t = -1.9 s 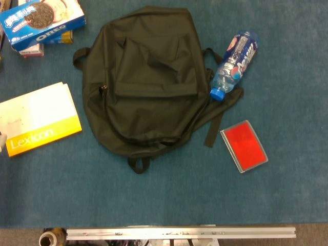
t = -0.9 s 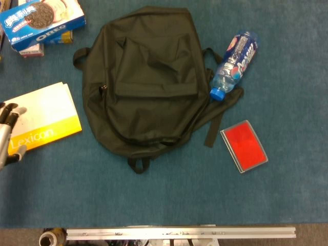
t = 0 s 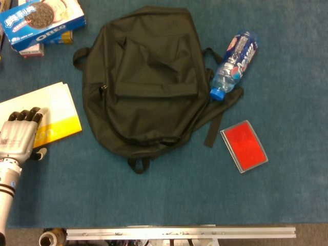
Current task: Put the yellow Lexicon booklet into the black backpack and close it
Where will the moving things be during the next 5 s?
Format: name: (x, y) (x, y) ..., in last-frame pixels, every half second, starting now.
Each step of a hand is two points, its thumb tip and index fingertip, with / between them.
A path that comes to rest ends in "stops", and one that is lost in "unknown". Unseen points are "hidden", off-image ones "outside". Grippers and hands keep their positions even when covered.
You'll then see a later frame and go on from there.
yellow and white Lexicon booklet: (37, 119) (37, 119) (38, 119) (38, 118) (32, 104) (24, 94) (20, 92) (18, 89) (19, 86) (29, 77) (48, 86)
left robot hand: (45, 149)/(47, 109) (47, 147)/(49, 107) (48, 146)/(46, 108) (49, 142)/(44, 106) (41, 125)/(41, 104) (29, 111)/(29, 100) (24, 110)/(22, 104) (24, 106)/(21, 104) (28, 101)/(25, 99) (31, 97)/(29, 93) (42, 107)/(39, 103)

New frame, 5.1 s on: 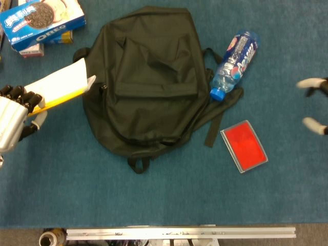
yellow and white Lexicon booklet: (52, 89) (59, 98) (59, 100) (57, 99) (56, 98) (56, 97) (67, 103) (81, 111) (99, 116) (118, 113) (138, 110)
left robot hand: (44, 110)/(42, 106) (49, 121)/(47, 116) (50, 124)/(48, 119) (48, 122)/(46, 118) (47, 121)/(45, 117) (46, 120)/(44, 115) (52, 127)/(51, 122) (64, 135)/(62, 129) (81, 136)/(81, 130) (102, 132)/(102, 125) (122, 128)/(123, 122)
right robot hand: (304, 120)/(298, 85) (231, 140)/(214, 107) (197, 146)/(178, 114) (175, 144)/(156, 115) (165, 134)/(151, 112) (172, 104)/(166, 99) (170, 76)/(165, 70) (172, 58)/(168, 50) (166, 52)/(163, 44) (162, 47)/(159, 38) (157, 42)/(155, 32)

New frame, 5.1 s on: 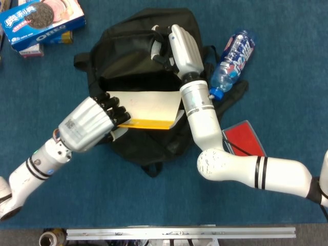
yellow and white Lexicon booklet: (142, 110) (150, 99) (151, 92) (149, 91) (148, 88) (148, 86) (146, 83) (140, 79) (131, 78) (140, 78) (148, 77)
left robot hand: (127, 128)/(127, 121) (138, 118)/(137, 111) (146, 111)/(146, 104) (145, 111)/(145, 105) (145, 105)/(145, 99) (146, 102)/(146, 96) (143, 100)/(144, 94) (135, 95)/(137, 89) (125, 93)/(127, 86) (139, 95)/(141, 88) (145, 95)/(149, 88)
right robot hand: (156, 40)/(154, 31) (153, 35)/(150, 26) stops

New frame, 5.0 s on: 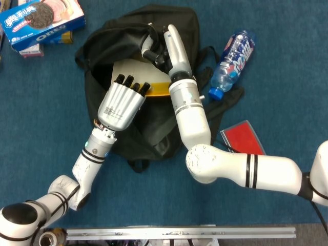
yellow and white Lexicon booklet: (148, 77) (148, 76) (143, 82) (141, 87) (145, 95) (145, 97) stops
black backpack: (143, 81) (143, 81) (145, 81) (146, 80) (147, 80) (149, 82) (152, 83) stops
left robot hand: (145, 95)/(149, 88) (148, 94)/(153, 87) (141, 98)/(146, 84) (134, 103)/(141, 74) (110, 110)/(117, 75) (82, 114)/(87, 75) (53, 115)/(51, 70) (36, 117)/(29, 70) (34, 115)/(26, 67) (29, 110)/(19, 62) (20, 114)/(13, 76)
right robot hand: (150, 35)/(149, 26) (150, 35)/(149, 26) (154, 35)/(153, 26) (158, 31)/(157, 22) (165, 30)/(163, 21) (165, 39)/(163, 30) (165, 47)/(162, 38) (139, 114)/(128, 92) (138, 133)/(125, 78) (156, 111)/(146, 54) (249, 71)/(245, 56)

